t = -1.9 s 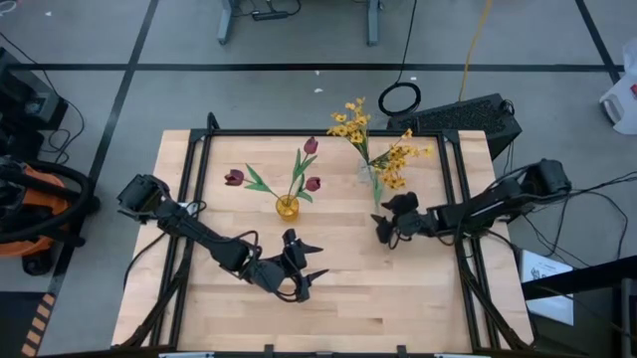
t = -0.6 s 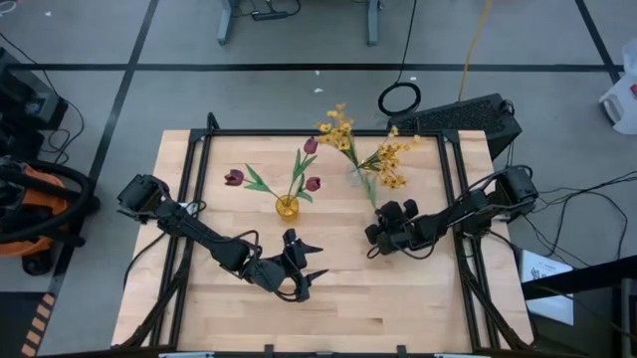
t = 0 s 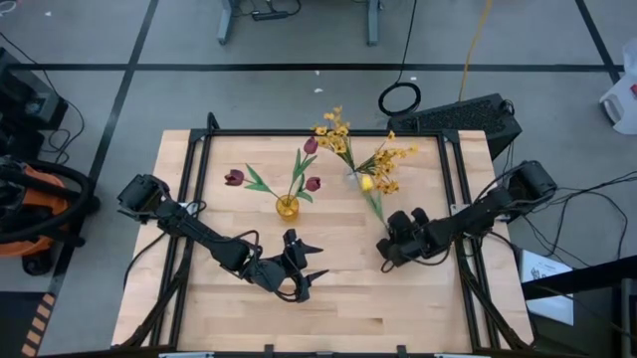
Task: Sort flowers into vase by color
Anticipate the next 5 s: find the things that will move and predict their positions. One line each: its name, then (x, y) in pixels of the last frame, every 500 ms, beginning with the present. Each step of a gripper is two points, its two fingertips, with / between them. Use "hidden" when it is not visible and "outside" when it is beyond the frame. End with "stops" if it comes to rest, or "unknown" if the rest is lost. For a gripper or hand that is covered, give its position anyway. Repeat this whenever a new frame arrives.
yellow tulip: (373, 199) (364, 220) (354, 241) (344, 263) (317, 271) (315, 271) (317, 261) (299, 259) stops
robot's left gripper: (323, 250)/(328, 270) (323, 250)/(328, 270) (328, 262)/(330, 284) (343, 259)/(345, 282) (348, 266)/(350, 286) (350, 276)/(350, 278) (332, 266)/(332, 267) (316, 259)/(317, 260) stops
robot's right gripper: (388, 228)/(388, 228) (377, 248)/(377, 248) (372, 253)/(372, 253) (367, 279)/(367, 278) (340, 282)/(340, 282) (336, 280)/(336, 280) (349, 275)/(351, 260) (361, 221)/(374, 209) (349, 198)/(370, 189) (340, 186)/(362, 178) (340, 183)/(362, 175)

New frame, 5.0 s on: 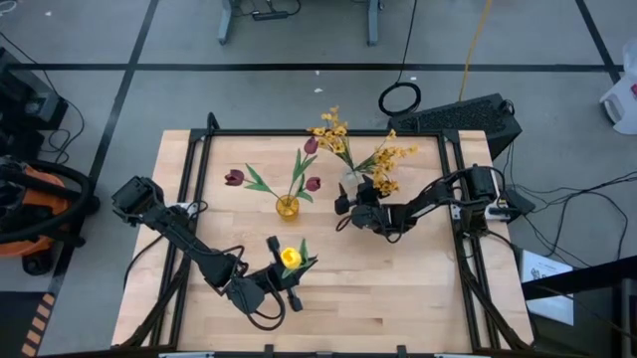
clear glass vase: (352, 179) (352, 179) (352, 179) (354, 180) (361, 183) (368, 186) (376, 187) (375, 187) (374, 185) stops
yellow blossom sprig: (332, 136) (332, 136) (332, 136) (334, 137) (341, 142) (349, 146) (358, 145) (354, 147) (355, 145) (355, 142) (355, 139)
yellow blossom sprig: (384, 163) (384, 163) (384, 163) (385, 164) (392, 170) (398, 176) (409, 174) (406, 176) (406, 174) (405, 170) (405, 167)
robot's right gripper: (340, 183)/(362, 175) (342, 183)/(364, 176) (342, 181)/(363, 174) (346, 179)/(359, 175) (345, 185)/(358, 180) (356, 187)/(370, 182) (369, 186)/(382, 182) (368, 186)/(382, 182) (363, 183)/(376, 180) (364, 183)/(378, 180) (360, 187)/(378, 182)

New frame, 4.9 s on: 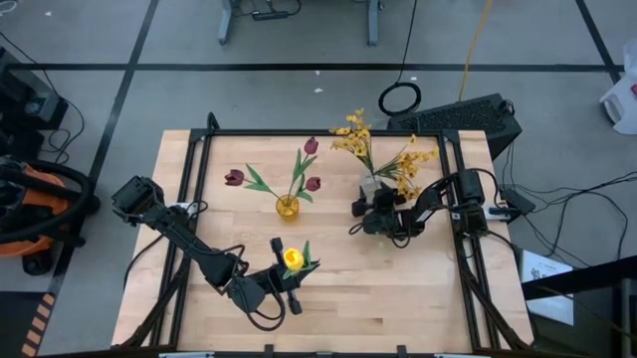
yellow tulip: (297, 260) (297, 260) (304, 254) (312, 249) (316, 248) (316, 248) (321, 243) (343, 214) (365, 171) (374, 149) (373, 137)
robot's left gripper: (319, 262)/(320, 263) (319, 262)/(320, 263) (325, 265)/(325, 266) (331, 265)/(331, 266) (332, 266)/(332, 267) (331, 266)/(331, 267) (331, 265)/(331, 266) (324, 260)/(327, 281) stops
robot's right gripper: (361, 186)/(379, 181) (363, 197)/(383, 190) (364, 244)/(376, 227) (360, 270)/(361, 239) (325, 276)/(329, 250) (319, 272)/(320, 255) (319, 264)/(319, 263) (346, 221)/(346, 221) (369, 178)/(369, 178) (372, 158)/(372, 158) (369, 150)/(369, 150)

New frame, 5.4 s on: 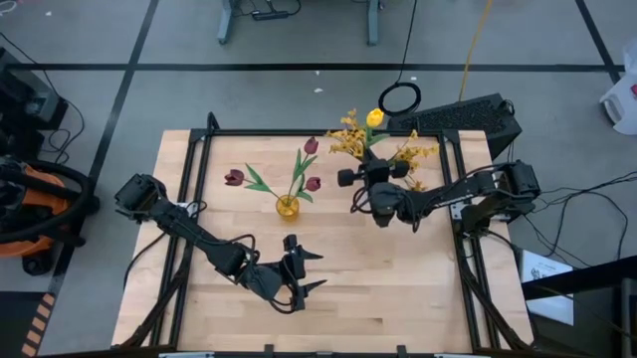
yellow tulip: (372, 131) (373, 128) (374, 129) (374, 132) (374, 134) (364, 149) (351, 157) (338, 157) stops
robot's right gripper: (365, 147)/(365, 147) (367, 145)/(367, 145) (368, 146)/(368, 146) (367, 147)/(367, 147) (368, 151)/(368, 151) (361, 156)/(365, 156) (355, 167)/(366, 162) (360, 179)/(374, 172) (373, 209)/(383, 200) (363, 206)/(371, 199) (352, 224)/(356, 218)

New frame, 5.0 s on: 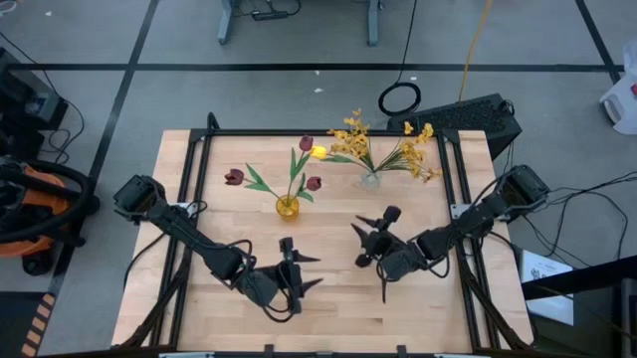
robot's left gripper: (321, 261)/(323, 281) (320, 264)/(321, 269) (302, 257)/(302, 257) (289, 250)/(289, 250) (280, 248)/(280, 249) (271, 243)/(271, 243) (270, 239)/(270, 240) (271, 223)/(271, 223) (269, 234)/(269, 234) (264, 229)/(264, 229) (260, 223)/(260, 223)
robot's right gripper: (352, 224)/(356, 218) (344, 245)/(344, 245) (367, 237)/(367, 237) (373, 235)/(373, 235) (375, 234)/(375, 234) (375, 233)/(375, 233) (375, 235)/(375, 235) (375, 236)/(375, 236) (375, 235)/(375, 235) (375, 235)/(375, 235) (379, 228)/(379, 228)

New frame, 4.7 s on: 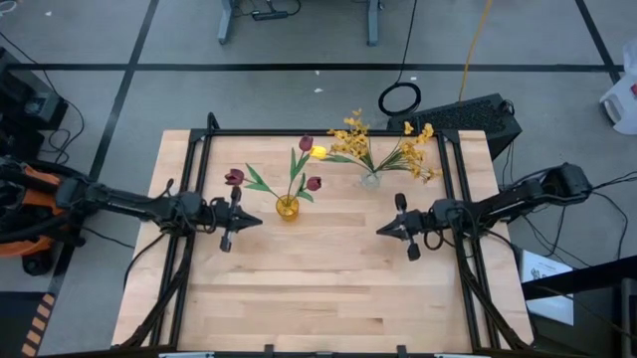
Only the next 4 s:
robot's left gripper: (262, 223)/(262, 223) (258, 222)/(258, 222) (257, 221)/(257, 221) (254, 219)/(254, 219) (254, 216)/(254, 216) (254, 214)/(254, 214) (249, 213)/(249, 213) stops
robot's right gripper: (376, 232)/(376, 232) (380, 225)/(380, 224) (385, 220)/(385, 220) (390, 218)/(390, 218) (394, 211)/(394, 211) stops

